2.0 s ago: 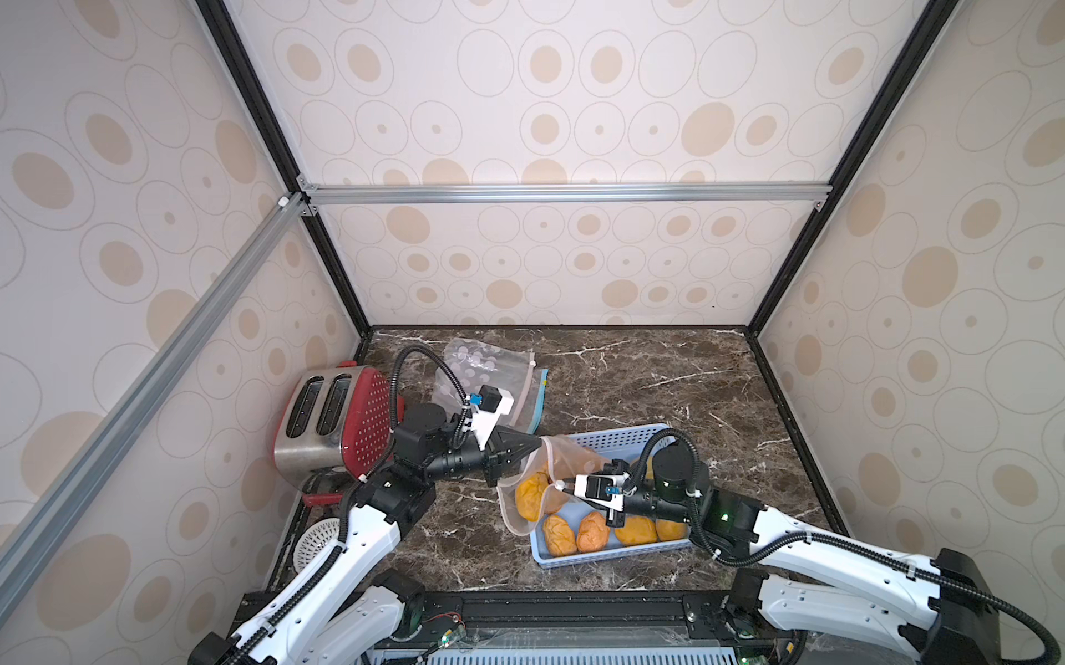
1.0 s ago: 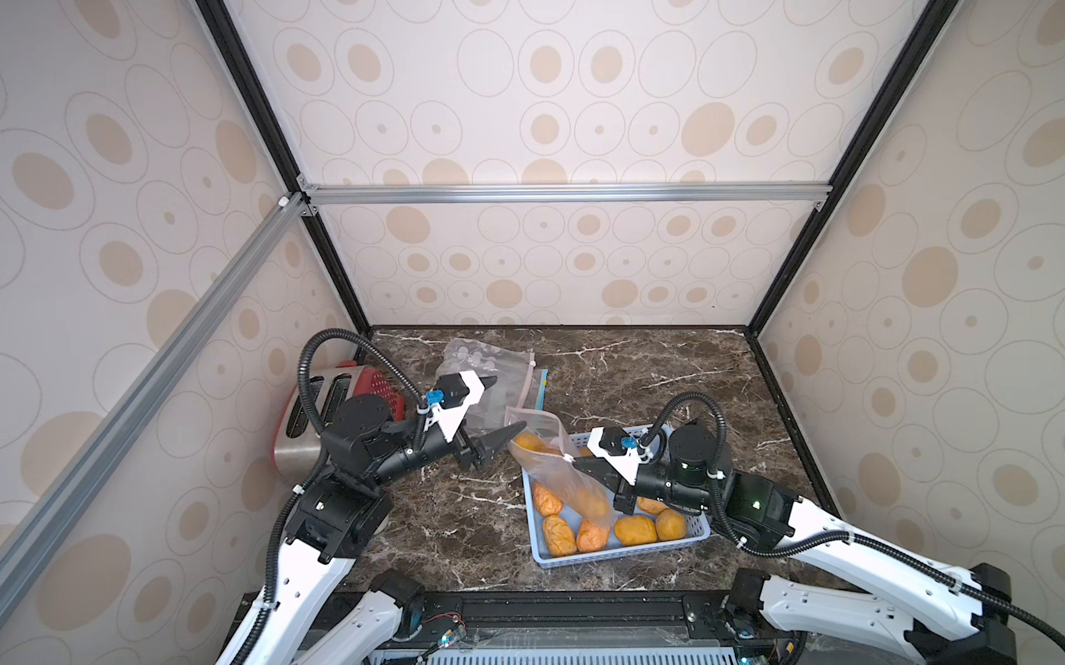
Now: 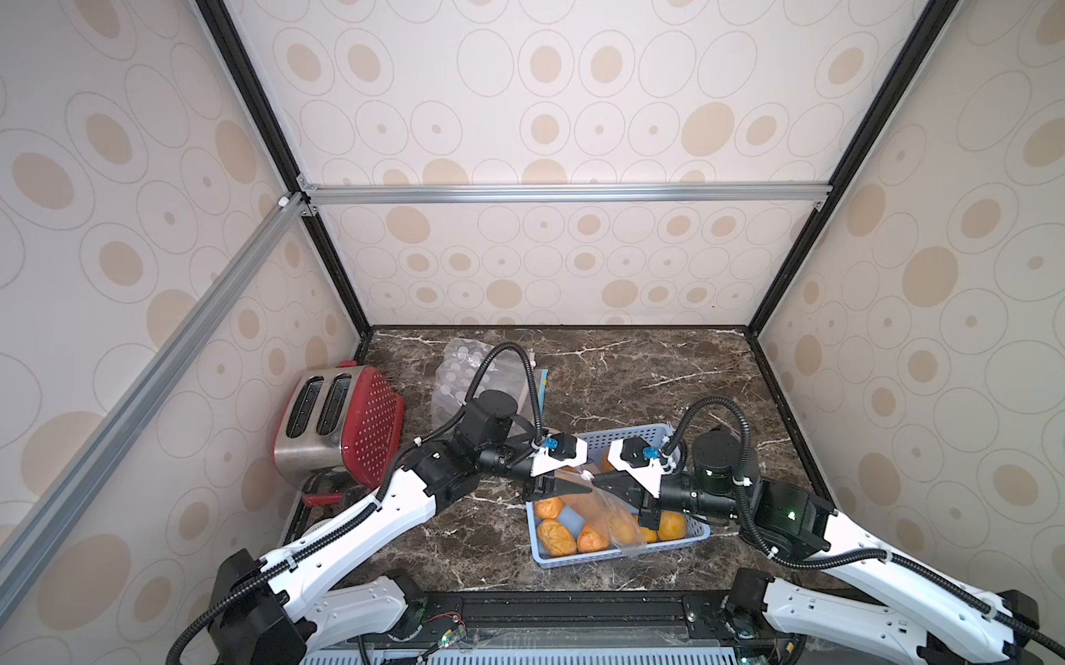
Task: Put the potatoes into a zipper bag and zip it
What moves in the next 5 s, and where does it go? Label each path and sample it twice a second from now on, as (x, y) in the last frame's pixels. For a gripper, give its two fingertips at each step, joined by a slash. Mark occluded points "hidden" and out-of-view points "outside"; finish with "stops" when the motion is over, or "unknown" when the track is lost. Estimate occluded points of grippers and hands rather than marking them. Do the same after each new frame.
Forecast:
robot's left gripper: (592, 465)/(590, 491) (584, 481)/(584, 482) (582, 477)/(583, 478) (581, 477)/(581, 478) (579, 459)/(581, 496) (592, 460)/(591, 495) (595, 479)/(592, 502) (595, 487)/(593, 504) (595, 493)/(594, 498) (592, 485)/(592, 490) (584, 479)/(585, 484)
robot's right gripper: (591, 479)/(591, 479) (596, 484)/(596, 484) (587, 489)/(592, 473) (587, 482)/(588, 478) (588, 478)/(588, 478) (593, 498)/(593, 498) (592, 499)/(592, 499) (591, 498)/(591, 498) (592, 496)/(592, 496) (607, 490)/(607, 490) (626, 479)/(626, 479)

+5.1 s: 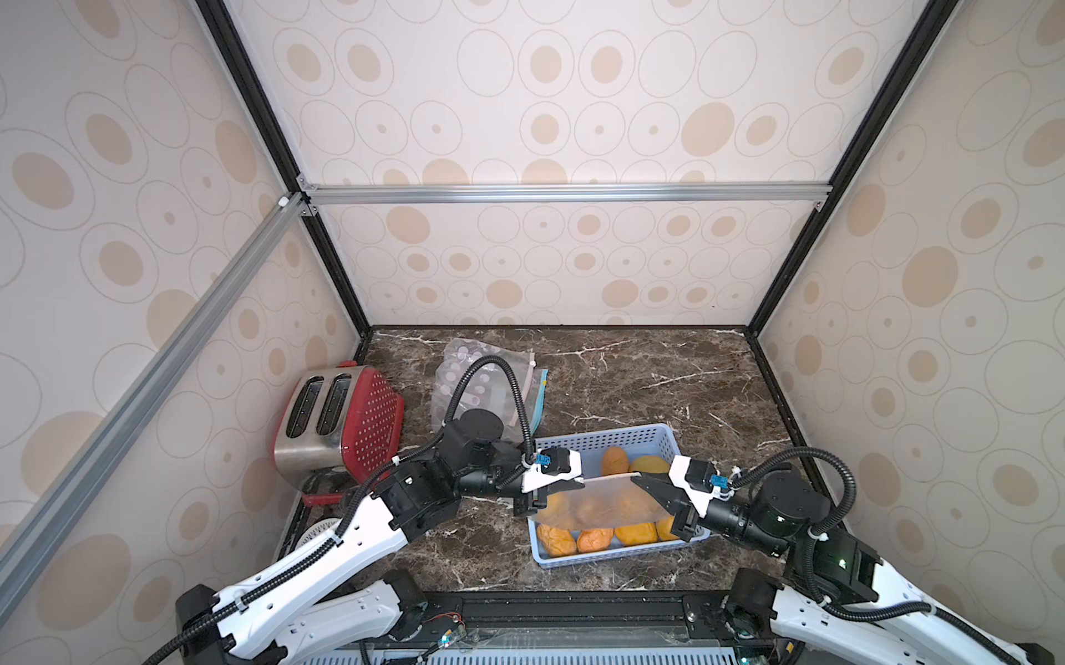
clear zipper bag full of potatoes: (604, 502) (604, 495) (604, 490) (605, 487) (604, 486) (598, 483) (589, 438) (631, 411) (684, 405) stops
robot's left gripper: (581, 478)/(582, 483) (561, 472)/(562, 476) (545, 469)/(546, 473) (532, 470)/(534, 474) (526, 472)/(528, 477) (519, 462)/(528, 485) (481, 420)/(519, 451) (490, 435)/(527, 465) (498, 440)/(533, 470) (500, 441)/(534, 471) (484, 434)/(523, 460)
robot's right gripper: (632, 475)/(632, 475) (645, 465)/(645, 465) (657, 455)/(657, 455) (665, 452)/(665, 452) (663, 453)/(663, 453) (644, 446)/(644, 446) (611, 406)/(611, 406) (662, 316)/(662, 316) (655, 413)/(655, 413) (658, 408)/(658, 408) (666, 404)/(690, 397)

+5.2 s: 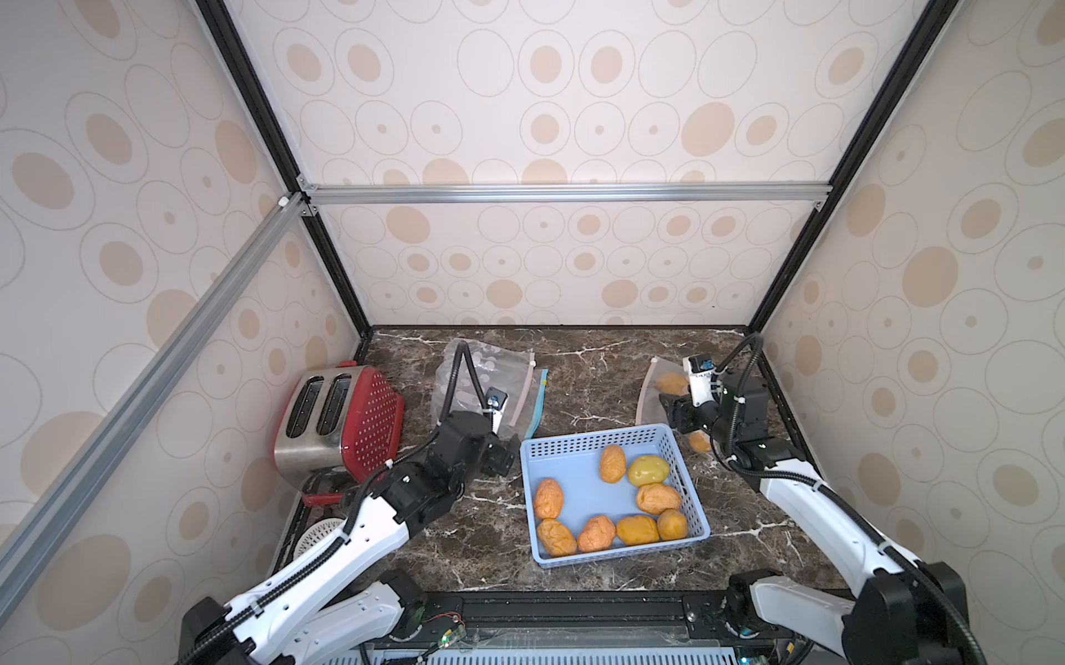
clear bag with pink zipper: (484, 384) (484, 384) (484, 384) (480, 383) (475, 383) (463, 396) (449, 412) (482, 430) (499, 434) (497, 433) (485, 434)
clear bag with blue zipper: (494, 397) (494, 397) (494, 397) (492, 399) (490, 400) (480, 410) (469, 421) stops
robot's left gripper: (473, 417)/(514, 437) (507, 370)/(538, 379) (509, 384)/(533, 392) (507, 384)/(522, 389) (510, 387)/(511, 387) (481, 363)/(482, 363) (440, 395)/(441, 396) (497, 436)/(498, 436) (538, 438)/(539, 438) (531, 435)/(532, 435) (499, 417)/(500, 417)
robot's right gripper: (664, 394)/(691, 386) (654, 420)/(677, 413) (654, 417)/(676, 412) (653, 418)/(675, 413) (652, 419)/(673, 414) (649, 421)/(669, 416) (633, 429)/(651, 422) (604, 436)/(621, 425) (534, 432)/(553, 422) (540, 430)/(552, 426) (522, 445)/(527, 443)

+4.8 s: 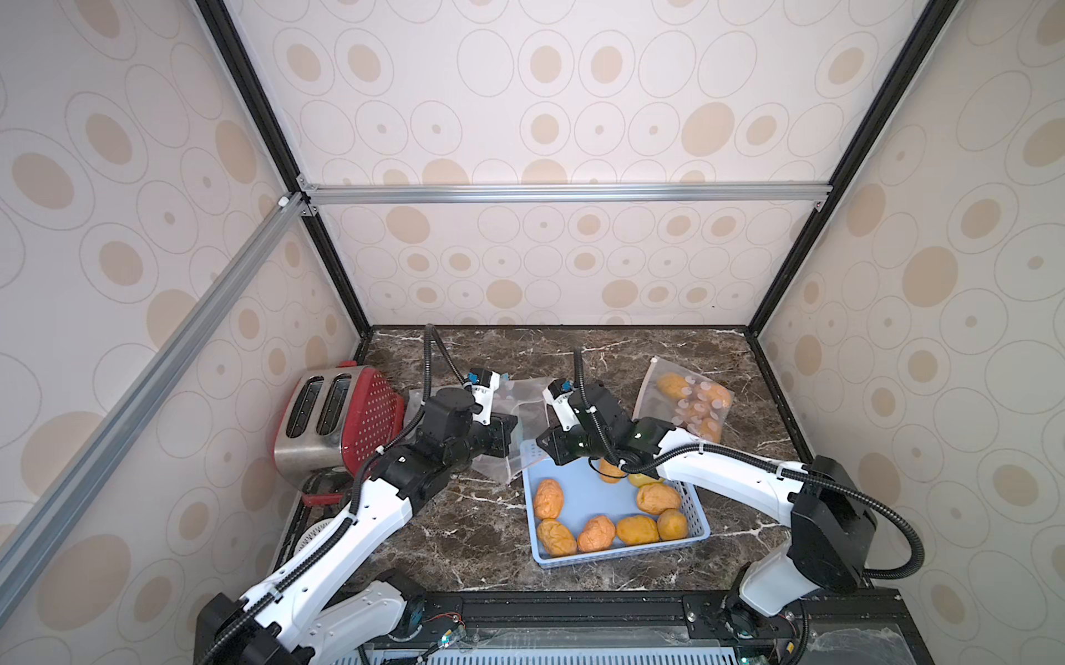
clear bag with pink zipper: (496, 429) (473, 439) stops
long orange potato: (548, 499) (548, 499) (548, 499) (548, 499) (548, 499) (548, 499) (549, 492) (551, 464) (550, 443) (545, 436) (532, 435)
robot's left gripper: (517, 420)/(517, 421) (487, 426)/(488, 426) (494, 451)/(495, 451) (505, 443)/(506, 443) (506, 443)/(507, 443) (505, 442)/(506, 442) (504, 443)/(505, 443) (507, 441)/(507, 441) stops
robot's right gripper: (536, 438)/(542, 436) (509, 452)/(514, 449) (511, 466)/(528, 456) (556, 476)/(576, 459) (547, 501)/(571, 493) (533, 501)/(557, 497) (534, 500)/(552, 497) (545, 467)/(562, 460) (540, 450)/(554, 440) (538, 443)/(551, 432) (522, 439)/(535, 431)

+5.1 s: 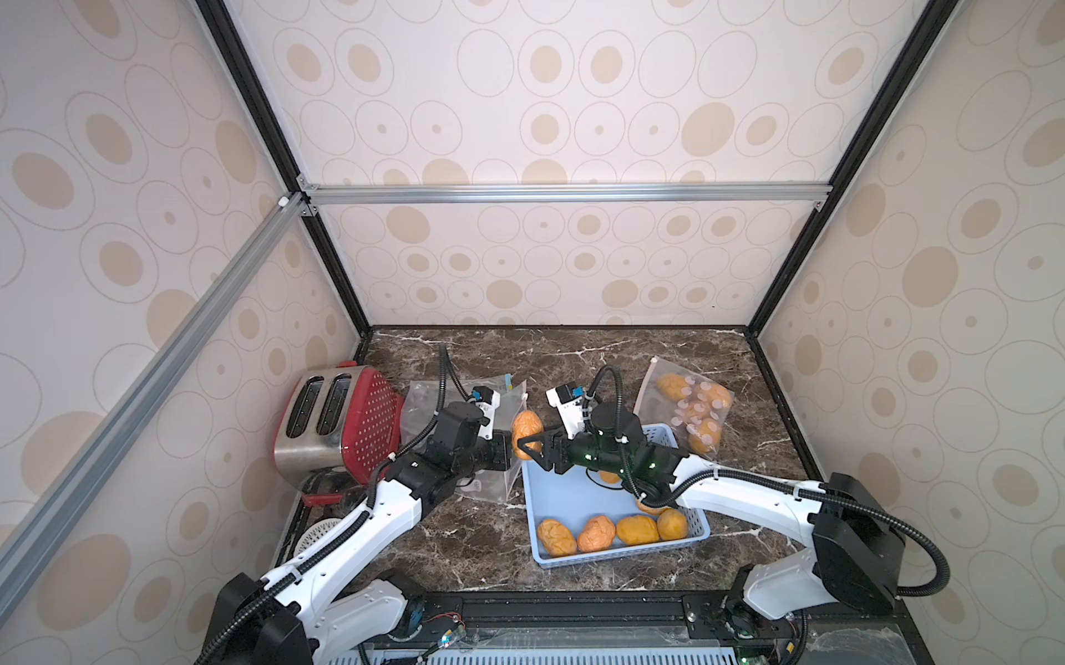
long orange potato: (527, 436) (526, 441) (524, 444) (521, 444) (480, 466) (467, 474) (457, 478) stops
robot's left gripper: (514, 440)/(515, 440) (512, 440)/(513, 440) (514, 438)/(515, 438) (515, 438)/(516, 438) (514, 437)/(515, 437) (482, 425)/(483, 425) (443, 425)/(444, 425) (483, 447)/(484, 447) stops
robot's right gripper: (519, 440)/(532, 431) (517, 444)/(531, 437) (514, 448)/(529, 441) (510, 447)/(529, 441) (516, 446)/(536, 434) (555, 445)/(579, 430) (562, 446)/(587, 432) (569, 458)/(594, 445) (556, 494)/(577, 483) (547, 530)/(564, 517) (543, 539)/(560, 525)

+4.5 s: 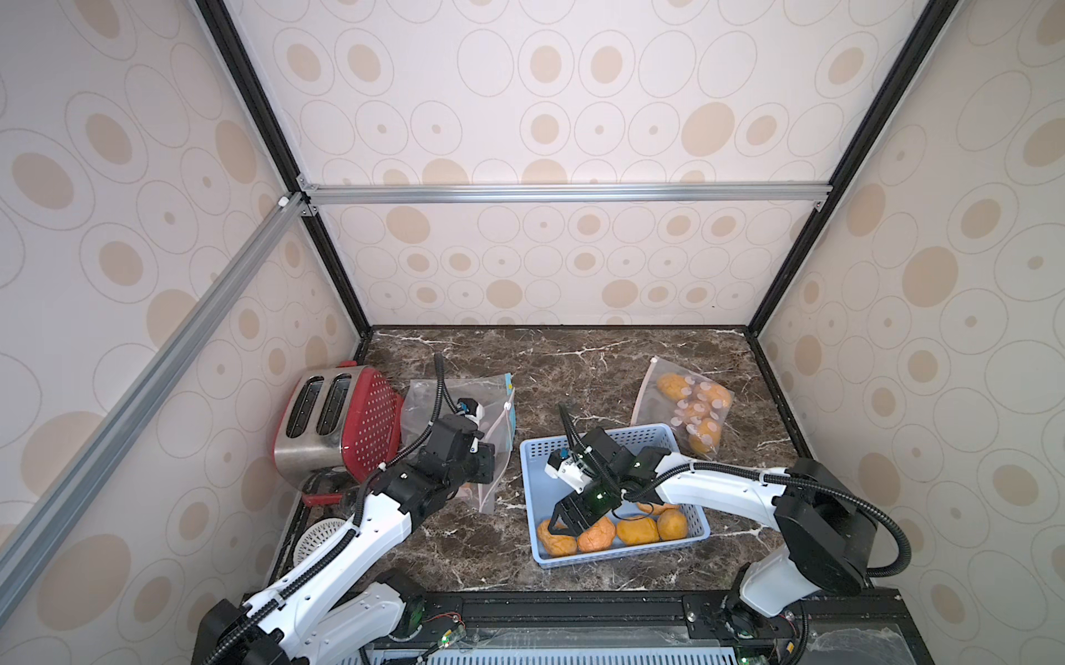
golden-brown potato: (557, 537) (557, 535) (556, 534) (554, 500) (544, 458) (530, 429) (528, 429) (526, 433) (522, 442) (516, 450) (495, 462)
robot's left gripper: (487, 450)/(488, 450) (487, 451)/(488, 451) (487, 451)/(488, 451) (489, 451)/(490, 451) (515, 449)/(516, 449) (519, 448)/(520, 448) (517, 445)/(518, 445) (516, 442)/(516, 442) stops
robot's right gripper: (547, 529)/(564, 515) (544, 539)/(561, 525) (542, 530)/(552, 521) (544, 499)/(554, 489) (539, 450)/(550, 442) (523, 420)/(534, 416) (524, 418)/(536, 415) (520, 427)/(532, 423) (517, 433)/(529, 431) (514, 439)/(532, 437) (520, 434)/(540, 429)

